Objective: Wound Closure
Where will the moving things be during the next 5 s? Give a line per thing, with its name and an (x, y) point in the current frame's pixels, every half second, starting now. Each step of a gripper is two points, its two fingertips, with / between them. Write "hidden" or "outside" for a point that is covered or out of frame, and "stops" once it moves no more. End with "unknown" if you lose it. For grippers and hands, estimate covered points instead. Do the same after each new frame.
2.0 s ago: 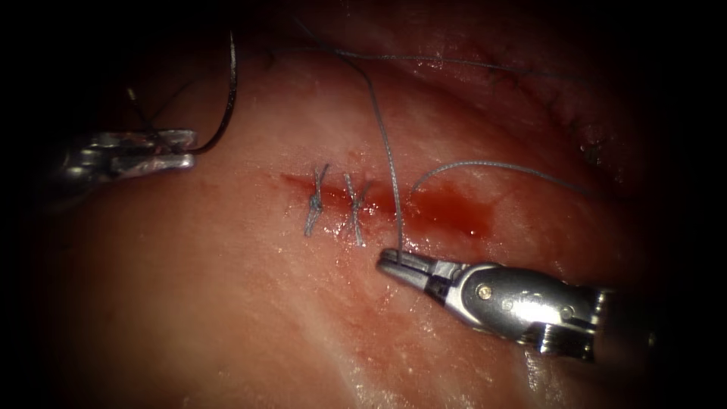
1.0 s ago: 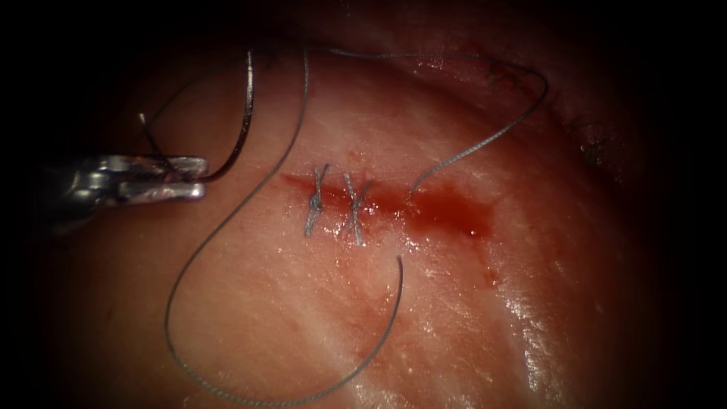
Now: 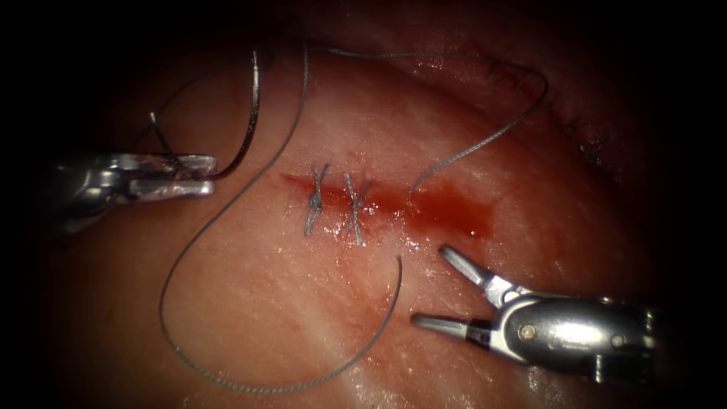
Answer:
curved suture needle: (217, 134) (233, 143) (231, 143) (198, 136) (193, 137) (210, 142) (226, 149) (231, 152) (232, 152) stops
grey suture thread: (333, 197) (336, 195) (346, 193) (344, 193) (343, 193) (344, 193) (345, 193) (348, 195) (378, 206) (384, 211) (385, 211)
left gripper: (215, 161)/(212, 187) (229, 170)/(228, 198) (227, 170)/(226, 198) (192, 163)/(189, 190) (187, 165)/(184, 192) (204, 171)/(201, 199) (221, 178)/(219, 205) (228, 181)/(225, 207) (228, 181)/(226, 208) (230, 182)/(227, 209) (234, 184)/(230, 210)
right gripper: (442, 250)/(412, 319) (391, 244)/(378, 276) (495, 379)/(491, 393) outside (568, 334)/(536, 403) (524, 284)/(493, 352) (449, 234)/(417, 300) (415, 241)/(401, 272) (495, 324)/(490, 338) outside outside

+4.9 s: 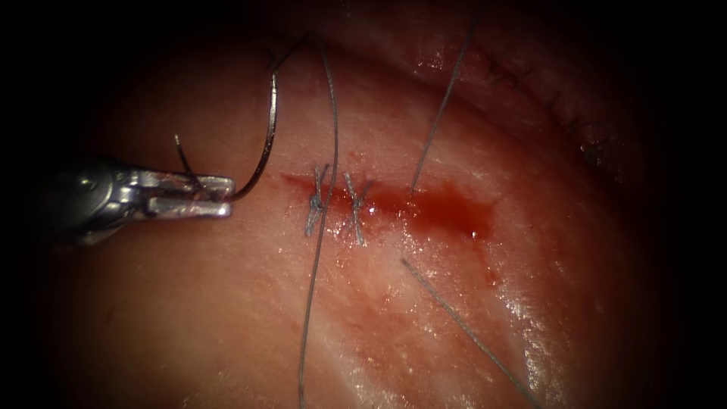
right gripper: outside outside outside outside (453, 225)/(432, 285) (432, 252)/(418, 293) (412, 279)/(404, 300) (416, 322)/(411, 335) (431, 351)/(427, 365) (439, 366)/(434, 380) (440, 374)/(436, 389)

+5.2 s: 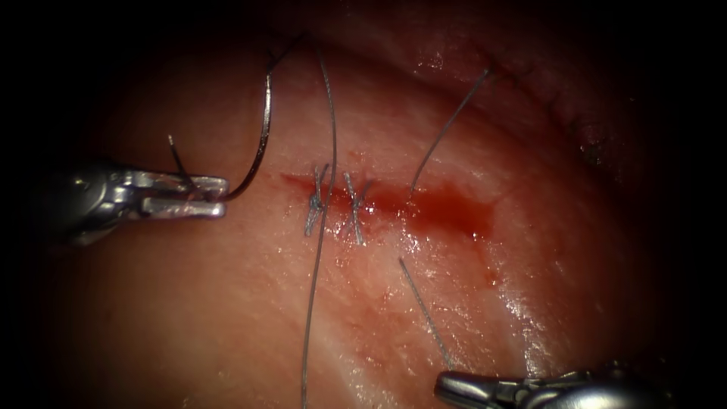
curved suture needle: (231, 153) (186, 139) (150, 128) hidden hidden hidden (147, 216) stops
grey suture thread: (375, 224) (370, 223) (365, 222) (356, 222) (348, 229) (350, 229) (338, 222) stops
left gripper: (227, 183)/(225, 210) (173, 166)/(169, 194) (129, 153)/(125, 181) outside outside outside (137, 241)/(136, 261) outside (62, 248)/(68, 278) (251, 263)/(255, 345) (455, 300)/(450, 401)
right gripper: (441, 378)/(436, 393) (507, 339)/(487, 383) (564, 302)/(531, 370) (572, 291)/(538, 358) (561, 295)/(528, 360) (548, 301)/(516, 366) (542, 303)/(510, 368) (540, 303)/(509, 369) (555, 286)/(521, 354) (595, 236)/(555, 308) (610, 213)/(569, 285)

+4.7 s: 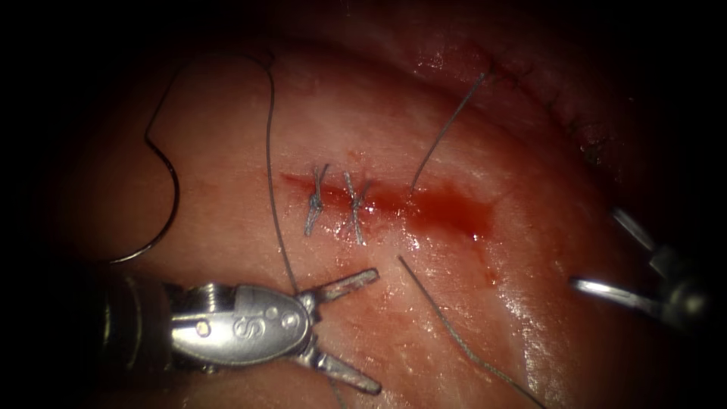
left gripper: (376, 274)/(379, 390) (508, 318)/(498, 407) (479, 320)/(470, 386) (449, 323)/(442, 362) (420, 325)/(415, 339) (429, 329)/(422, 342) (436, 307)/(407, 359) (442, 279)/(386, 380) (464, 279)/(417, 380) (491, 286)/(461, 375) (517, 289)/(502, 367)
right gripper: (615, 211)/(573, 284) (608, 214)/(567, 285) (564, 211)/(529, 284) (521, 208)/(491, 283) (477, 206)/(453, 282) (388, 190)/(384, 269) (366, 205)/(367, 259) (361, 227)/(362, 249) (343, 216)/(344, 230) (322, 197)/(323, 210) (304, 183)/(304, 196)

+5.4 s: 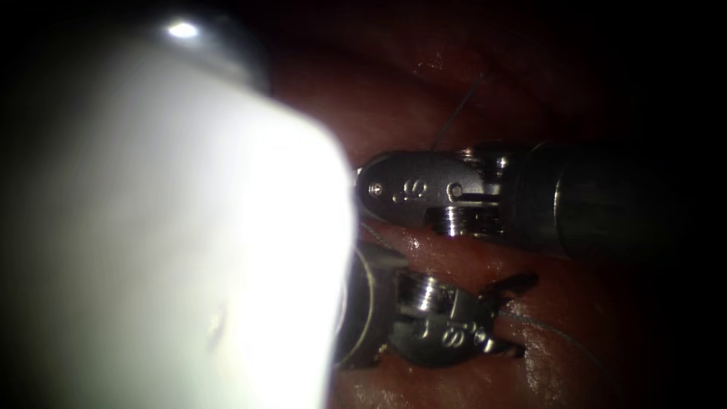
grey suture thread: (346, 216) (346, 218) (329, 223) (325, 223) (315, 220) (324, 218) (332, 216) stops
left gripper: (536, 278)/(524, 353) (517, 314)/(515, 329) (412, 351)/(410, 370) (302, 267)/(301, 291) (309, 229)/(307, 254) (379, 180)/(375, 204) (434, 140)/(430, 162) stops
right gripper: (295, 190)/(295, 202) (296, 192)/(296, 204) (407, 243)/(407, 256) (435, 239)/(429, 311) (452, 236)/(446, 307) (331, 220)/(328, 258) (234, 208)/(234, 219) stops

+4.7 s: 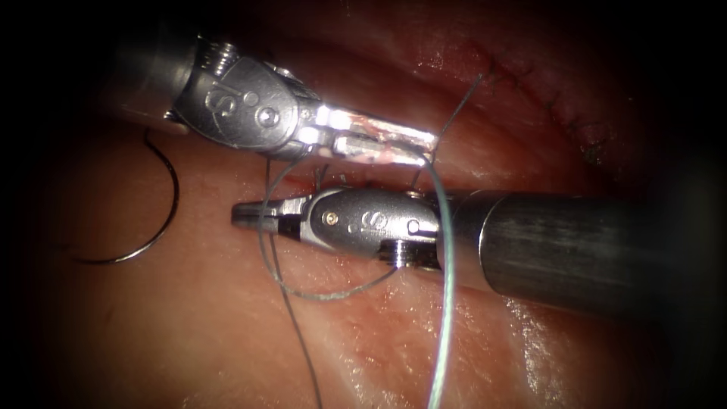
grey suture thread: (333, 216) (333, 216) (333, 216) (333, 216) (329, 220) (331, 221) (381, 209) (398, 202) (389, 200) (380, 201) (373, 202)
left gripper: (435, 137)/(431, 160) (435, 137)/(431, 160) (435, 137)/(431, 160) (435, 137)/(431, 160) (422, 157)/(416, 179) (419, 158)/(413, 182) (525, 76)/(523, 99) (538, 38)/(537, 58) (490, 20)/(492, 40) (473, 28)/(475, 46) (460, 34)/(462, 51)
right gripper: (233, 209)/(233, 220) (233, 209)/(233, 220) (233, 209)/(233, 220) (233, 209)/(233, 220) (233, 210)/(233, 221) (245, 207)/(245, 218) (243, 186)/(239, 254) (250, 226)/(244, 300) (276, 227)/(270, 304) (297, 210)/(287, 287) (315, 197)/(301, 273)

